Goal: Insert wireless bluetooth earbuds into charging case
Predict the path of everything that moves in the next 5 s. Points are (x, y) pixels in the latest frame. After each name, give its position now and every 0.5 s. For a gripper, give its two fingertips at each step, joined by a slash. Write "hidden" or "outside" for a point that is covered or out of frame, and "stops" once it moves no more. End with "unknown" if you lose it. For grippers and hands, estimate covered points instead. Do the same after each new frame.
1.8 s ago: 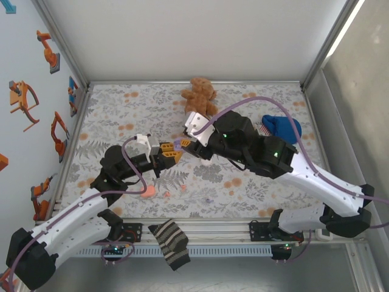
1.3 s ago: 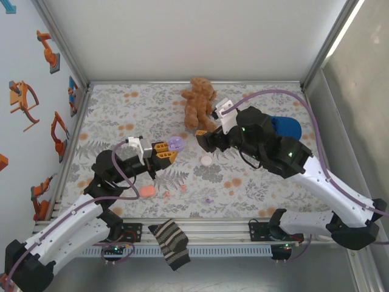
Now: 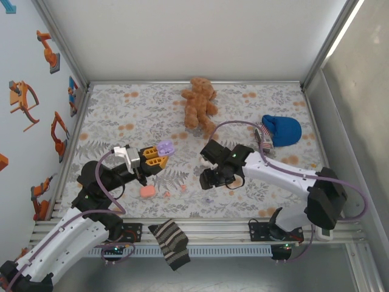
purple charging case: (165, 149) (163, 150) (163, 150) (164, 150) (164, 149) (165, 149) (165, 149) (166, 148) (168, 146) (169, 145) (172, 143)
purple earbud: (208, 200) (208, 200) hidden hidden hidden hidden hidden hidden hidden hidden (183, 136)
purple earbud: (162, 152) (160, 153) (160, 153) (161, 153) (161, 153) (162, 152) (162, 152) (163, 151) (165, 149) (166, 147) (169, 145)
robot's left gripper: (164, 152)/(166, 156) (162, 153)/(164, 157) (162, 153)/(164, 157) (163, 153)/(164, 157) (163, 153)/(165, 157) (163, 153)/(165, 157) (163, 153)/(165, 157) (164, 153)/(166, 157) (165, 152)/(167, 155) (167, 148)/(169, 152) (172, 146)/(173, 149)
robot's right gripper: (204, 186)/(215, 184) (203, 198)/(214, 194) (204, 204)/(212, 200) (203, 203)/(209, 200) (204, 204)/(209, 201) (205, 204)/(209, 201) (206, 203)/(208, 201) (203, 199)/(205, 197) (202, 163)/(205, 162) (192, 141)/(194, 140) (184, 136)/(185, 136)

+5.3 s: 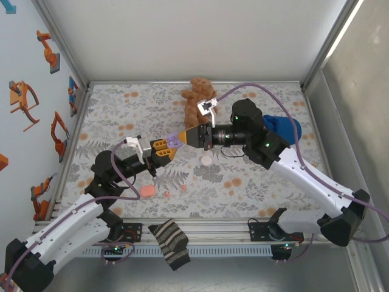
robot's right gripper: (178, 139)/(179, 138) (176, 142)/(177, 141) (173, 142)/(175, 141) (173, 142)/(174, 142) (174, 143)/(176, 143) (175, 142)/(177, 142) (175, 141)/(178, 141) (180, 136)/(188, 134) (190, 132)/(201, 126) (186, 136)/(192, 129) (181, 137)/(188, 132)

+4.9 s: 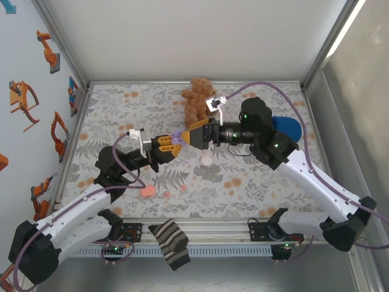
purple charging case: (179, 137) (181, 136) (181, 136) (181, 136) (181, 138) (180, 140) (178, 142) (178, 143) (177, 144) (177, 144) (187, 142)
robot's left gripper: (179, 142)/(180, 145) (181, 140)/(181, 144) (181, 140)/(182, 144) (181, 140)/(182, 144) (181, 140)/(182, 144) (179, 141)/(180, 145) (178, 143)/(179, 147) (178, 144)/(178, 148) (177, 145)/(178, 150) (172, 142)/(176, 158) (146, 149)/(158, 166)
robot's right gripper: (182, 137)/(189, 131) (177, 143)/(183, 137) (177, 142)/(182, 136) (178, 142)/(183, 135) (181, 142)/(185, 132) (186, 145)/(192, 131) (187, 154)/(188, 135) (180, 152)/(181, 142) (180, 149)/(180, 145) (180, 147)/(180, 143) (187, 145)/(189, 143)

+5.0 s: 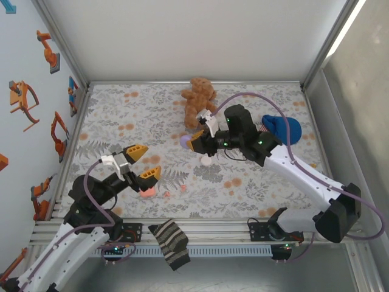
purple charging case: (187, 142) (184, 151) (182, 159) (182, 161) (183, 162) (183, 162) (183, 162) (183, 162) (183, 162) (183, 162) hidden
robot's left gripper: (146, 149)/(158, 166) (141, 155)/(155, 170) (134, 156)/(150, 173) (127, 156)/(146, 174) (127, 156)/(146, 174) (125, 155)/(144, 172) (119, 150)/(142, 161) (107, 140)/(130, 144) (99, 145)/(121, 143) stops
robot's right gripper: (187, 145)/(189, 142) (183, 155)/(186, 155) (181, 160)/(183, 160) (181, 162)/(183, 162) (182, 161)/(189, 159) (184, 149)/(194, 144) (175, 175)/(186, 156) (164, 195)/(167, 172) (151, 200)/(151, 179) (149, 202)/(148, 184) (150, 201)/(149, 188)

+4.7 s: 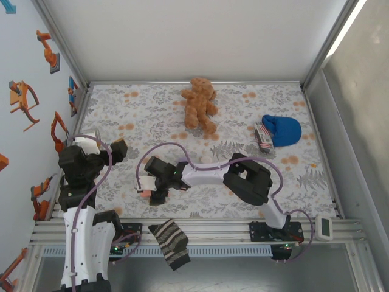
pink charging case: (148, 191) (151, 186) (155, 180) (162, 172) (180, 153) (189, 145) stops
robot's left gripper: (101, 144)/(122, 142) (102, 144)/(122, 142) (102, 144)/(123, 142) (106, 141)/(125, 141) (135, 138)/(143, 140) (167, 149)/(171, 151) (184, 151)/(188, 153) (190, 152)/(193, 153) stops
robot's right gripper: (149, 202)/(148, 185) (150, 199)/(150, 189) (151, 195)/(151, 186) (165, 175)/(167, 165) (186, 158)/(190, 148) (195, 155)/(199, 144) stops

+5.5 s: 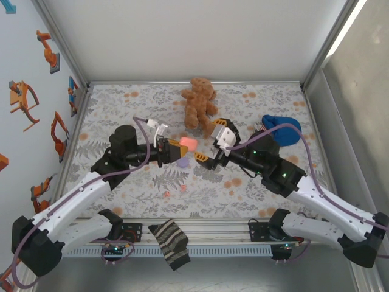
pink charging case: (188, 144) (176, 145) (173, 144) (172, 144) (171, 142) (170, 143) (159, 149) (149, 153) (143, 154) stops
robot's left gripper: (185, 148)/(186, 150) (173, 147)/(175, 151) (171, 146)/(173, 150) (170, 146)/(172, 150) (170, 147)/(172, 151) (169, 147)/(171, 152) (157, 153)/(160, 157) (146, 158)/(149, 162) (141, 158)/(144, 163) stops
robot's right gripper: (194, 153)/(208, 127) (189, 152)/(199, 130) (179, 147)/(185, 126) (176, 146)/(184, 127) (177, 140)/(185, 121) (179, 138)/(188, 119) (186, 136)/(199, 124) (177, 160)/(187, 155) (167, 187)/(175, 183) (163, 192)/(169, 189) (163, 194)/(168, 192)

